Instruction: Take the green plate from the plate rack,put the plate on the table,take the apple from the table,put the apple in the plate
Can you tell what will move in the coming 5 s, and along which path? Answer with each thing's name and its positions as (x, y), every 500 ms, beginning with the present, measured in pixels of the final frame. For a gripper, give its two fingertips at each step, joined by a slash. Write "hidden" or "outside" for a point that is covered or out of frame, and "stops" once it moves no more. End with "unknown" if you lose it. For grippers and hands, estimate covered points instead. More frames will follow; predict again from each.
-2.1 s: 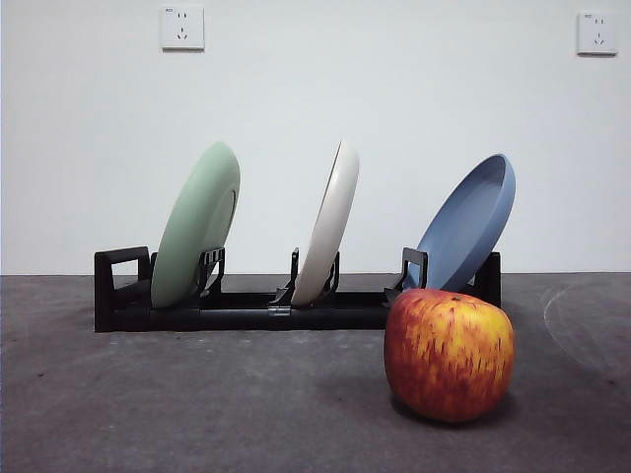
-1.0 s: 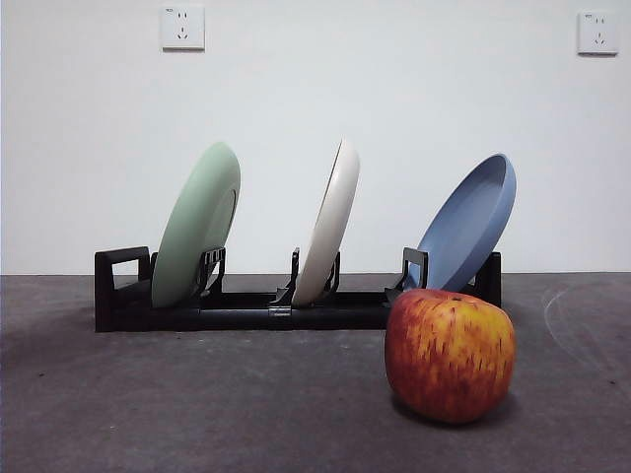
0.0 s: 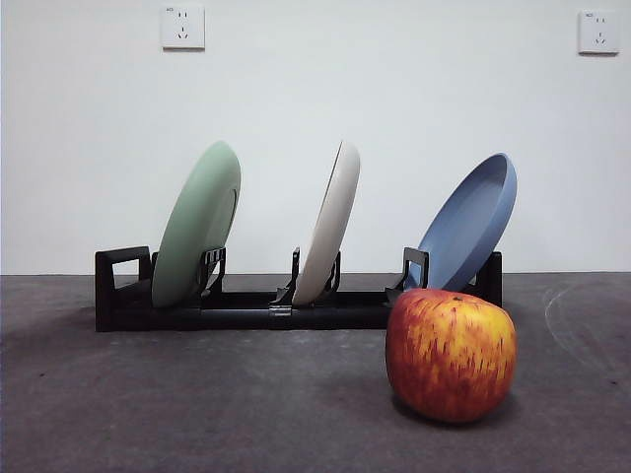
green plate: (195, 224) (195, 224) (195, 224) (195, 224) (198, 220) (211, 182) (198, 85) hidden (67, 192) (106, 322) (150, 366)
left gripper: outside outside outside (190, 119)/(253, 109) (196, 154)/(242, 151) (232, 128)/(239, 130) (235, 34)/(242, 37) outside (87, 130)/(98, 134) (164, 300)/(175, 306) (205, 359)/(232, 367)

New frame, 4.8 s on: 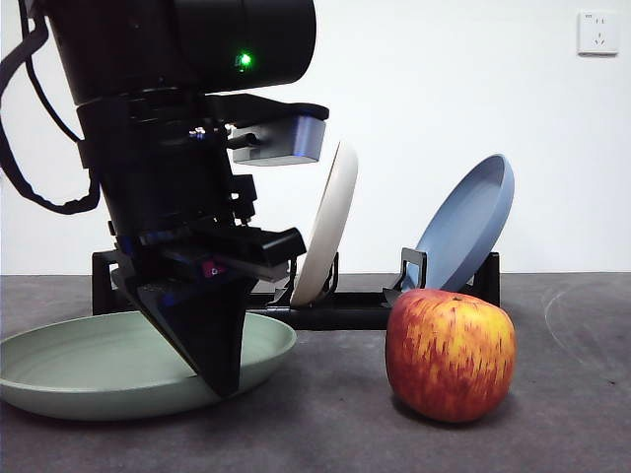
green plate: (146, 366) (158, 368) stops
red-yellow apple: (450, 355) (450, 355) (450, 355) (450, 355) (450, 355) (440, 353) (293, 141) (182, 115) (165, 276) (177, 313) (187, 327)
left gripper: (216, 387)/(228, 396) (187, 310)/(240, 318) outside outside outside outside outside outside outside outside outside
right gripper: outside outside (478, 0)/(557, 45) (407, 114)/(493, 153) (420, 305)/(503, 296) (403, 354)/(488, 326) (253, 113)/(348, 145) (136, 88)/(237, 132) (118, 272)/(217, 267) (132, 313)/(227, 298) (130, 337)/(242, 323)

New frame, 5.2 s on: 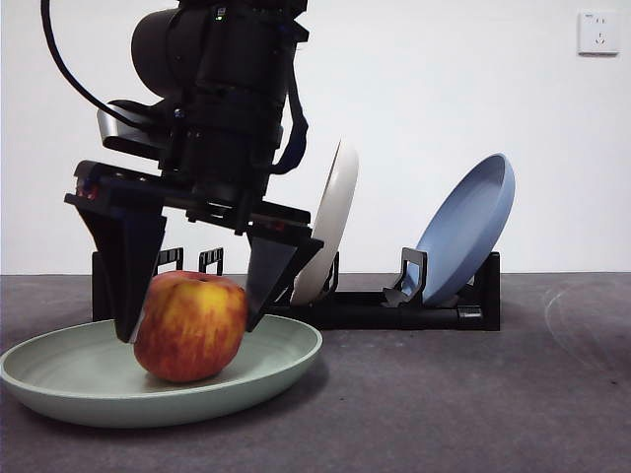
right gripper: (126, 342)/(248, 330) (130, 164)/(245, 191) outside outside outside outside outside outside outside outside outside

